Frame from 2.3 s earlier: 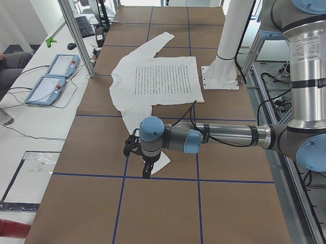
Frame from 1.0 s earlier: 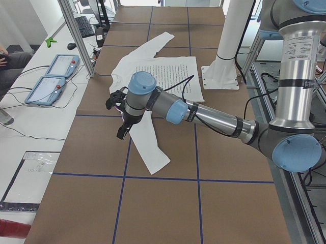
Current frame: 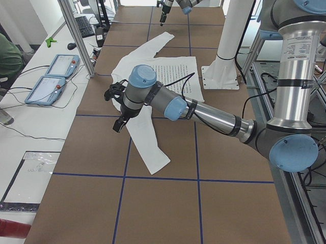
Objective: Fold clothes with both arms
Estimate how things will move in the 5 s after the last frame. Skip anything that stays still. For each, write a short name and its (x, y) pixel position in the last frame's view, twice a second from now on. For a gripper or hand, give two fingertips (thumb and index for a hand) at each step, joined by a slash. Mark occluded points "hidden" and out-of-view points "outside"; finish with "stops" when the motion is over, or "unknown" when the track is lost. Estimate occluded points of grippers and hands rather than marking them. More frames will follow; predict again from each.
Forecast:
black jacket: hidden hidden (30, 41) (17, 55) (4, 69) (4, 69) (5, 70) (6, 71) (8, 70) (12, 63) (20, 46)
hand on the left: outside outside (6, 74)/(4, 80) outside outside outside outside outside outside (7, 51)/(9, 55) (5, 41)/(6, 45)
hand on the right: outside outside outside outside outside outside outside outside outside (36, 23)/(36, 27) (22, 15)/(20, 17)
robot's right gripper: (161, 26)/(160, 22) (164, 33)/(164, 29) (165, 34)/(165, 31) (166, 35)/(165, 32) (165, 33)/(165, 33) (159, 25)/(159, 25) (146, 20)/(146, 20) (133, 32)/(133, 32) (129, 60)/(129, 60) (138, 75)/(138, 75) (137, 79)/(139, 74)

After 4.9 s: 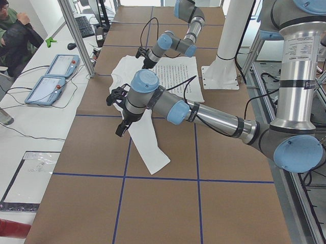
black jacket: (19, 46) (22, 48) (25, 50) (27, 51) (28, 49) (27, 46) (21, 33) (16, 25) (14, 27) (13, 35) (11, 35)
hand on the left: (4, 41)/(5, 45) (8, 45)/(9, 48) (12, 49)/(13, 52) (17, 50)/(19, 53) (26, 43)/(28, 46) (29, 30)/(31, 34) outside outside outside outside outside
hand on the right: (20, 14)/(17, 17) (30, 19)/(30, 21) (41, 25)/(43, 25) (47, 28)/(52, 27) (43, 25)/(48, 24) (37, 25)/(41, 23) outside outside (25, 16)/(31, 19) (22, 25)/(29, 28) outside
robot's left gripper: (121, 135)/(132, 121) (116, 128)/(128, 115) (109, 127)/(122, 115) (129, 137)/(141, 126) (147, 151)/(158, 140) (153, 160)/(163, 150) (156, 163)/(167, 153) (158, 163)/(168, 153) (159, 163)/(169, 154) (161, 162)/(167, 156) (162, 158)/(163, 157)
robot's right gripper: (138, 79)/(139, 75) (130, 72)/(133, 65) (127, 51)/(130, 44) (140, 26)/(140, 20) (146, 21)/(145, 15) stops

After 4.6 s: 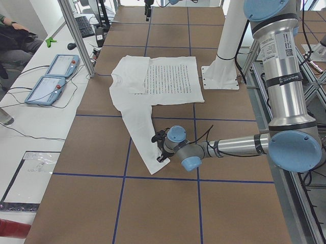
white long-sleeve printed shirt: (150, 93) (150, 92) (150, 90) (149, 89) (150, 86) (151, 84) (153, 82) stops
black jacket: (12, 38) (11, 34) (10, 31) (10, 30) (14, 34) (21, 35) (34, 32) (45, 30) (46, 30) hidden hidden
hand on the left: outside outside outside outside outside (14, 18)/(18, 24) (37, 18)/(41, 22) (50, 22)/(54, 25) (49, 27)/(53, 27) (47, 32)/(51, 31) (44, 37)/(47, 37)
hand on the right: (21, 28)/(29, 30) outside outside outside outside outside outside (41, 24)/(44, 25) (43, 26)/(46, 27) (49, 24)/(53, 24) (58, 18)/(62, 16)
robot's left gripper: (161, 161)/(167, 156) (162, 157)/(163, 157) (150, 151)/(150, 151) (129, 135)/(129, 135) (113, 104)/(113, 104) (118, 74)/(118, 73) (134, 59)/(134, 59) (144, 59)/(144, 59) (149, 62)/(151, 53) (137, 74)/(143, 64) (124, 88)/(134, 79)
robot's right gripper: (147, 21)/(146, 16) (147, 22)/(146, 16) (147, 22)/(146, 16) (147, 22)/(146, 16) (147, 22)/(146, 16) (147, 22)/(146, 16) (147, 22)/(146, 16) (147, 22)/(146, 16) (147, 24)/(146, 18) (143, 38)/(144, 32) (137, 60)/(138, 52)

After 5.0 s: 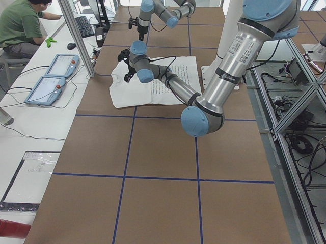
hand on the left: (43, 37)/(47, 37) (43, 36)/(46, 38) outside outside (5, 56)/(6, 60) (14, 62)/(15, 65) (24, 67)/(25, 71) (21, 72)/(22, 75) (19, 74)/(19, 78) (21, 72)/(22, 75) (23, 70)/(25, 73)
hand on the right: (59, 17)/(63, 16) (58, 21)/(62, 20) (43, 19)/(47, 19) (25, 16)/(31, 18) (26, 6)/(28, 4) (28, 23)/(31, 23) (31, 42)/(34, 45) (33, 45)/(36, 48) (35, 47)/(37, 49) (36, 43)/(39, 45) (38, 40)/(42, 42)
robot's left gripper: (123, 88)/(133, 80) (123, 90)/(133, 82) (123, 90)/(133, 82) (123, 90)/(133, 82) (123, 90)/(133, 82) (123, 90)/(133, 81) (123, 90)/(133, 81) (124, 90)/(134, 81) (126, 89)/(136, 80) (151, 86)/(157, 75) (178, 91)/(180, 79)
robot's right gripper: (136, 62)/(138, 54) (136, 72)/(137, 65) (138, 76)/(139, 70) (139, 77)/(140, 72) (140, 74)/(140, 73) (140, 69)/(140, 69) (141, 58)/(141, 58) (140, 58)/(141, 56) (141, 58)/(141, 52) (160, 48)/(159, 42) (176, 46)/(176, 41)

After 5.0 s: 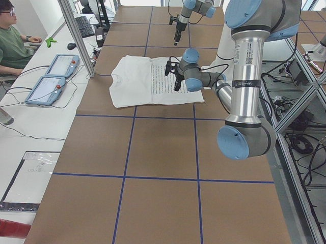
green plastic tool: (50, 42) (50, 42) (51, 42) (54, 43) (58, 43) stops
hand on the left: (23, 70)/(25, 73) (41, 51)/(44, 53) (52, 38)/(57, 41) (54, 38)/(60, 41) (57, 38)/(62, 41) stops
hand on the right: (38, 40)/(42, 41) (22, 22)/(21, 20) (15, 14)/(11, 11) (24, 25)/(21, 24) (34, 36)/(31, 38) (40, 43)/(37, 46) stops
robot's left gripper: (180, 92)/(182, 80) (197, 100)/(196, 90) (201, 103)/(200, 94) (201, 102)/(200, 96) (201, 102)/(200, 97) (201, 102)/(200, 98) (201, 102)/(201, 99) (201, 102)/(201, 99) (201, 100)/(201, 100) (202, 96)/(202, 96) (202, 94)/(202, 94)
robot's right gripper: (177, 46)/(177, 41) (180, 47)/(180, 41) (180, 47)/(180, 41) (180, 47)/(180, 41) (180, 47)/(180, 42) (180, 47)/(180, 42) (180, 47)/(180, 42) (181, 47)/(181, 42) (182, 49)/(182, 43) (186, 54)/(186, 49) (188, 57)/(188, 54)

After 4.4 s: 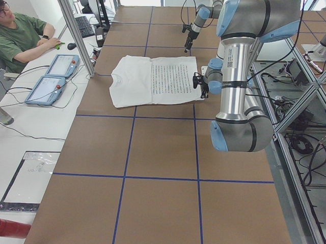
white long-sleeve printed shirt: (154, 81) (154, 81) (154, 81) (153, 80) (153, 80) (153, 80) (154, 80) (158, 78) (164, 75) (157, 76) (151, 78)
hand on the left: (58, 39)/(63, 43) (58, 39)/(63, 43) (58, 39)/(63, 43) (58, 39)/(63, 43) (58, 39)/(63, 43) (56, 38)/(60, 42) (50, 34)/(54, 39) (47, 34)/(51, 39) stops
hand on the right: (40, 43)/(37, 47) (40, 43)/(37, 47) (40, 43)/(37, 47) (40, 43)/(37, 47) (40, 43)/(37, 47) (40, 44)/(38, 48) (41, 46)/(42, 50) stops
robot's left gripper: (201, 98)/(201, 98) (202, 94)/(202, 94) (202, 93)/(202, 93) (202, 92)/(202, 92) (202, 92)/(202, 91) (202, 91)/(202, 91) (202, 91)/(202, 90) (204, 82)/(204, 82) (207, 66)/(207, 66) (182, 65)/(182, 65) (152, 72)/(152, 72)
robot's right gripper: (185, 53)/(185, 48) (188, 57)/(188, 53) (189, 57)/(189, 54) (192, 58)/(192, 55) (193, 59)/(193, 56) (193, 59)/(193, 57) (193, 58)/(193, 58) (194, 45)/(194, 45) (195, 30)/(195, 30) (179, 27)/(179, 27) (156, 30)/(156, 30)

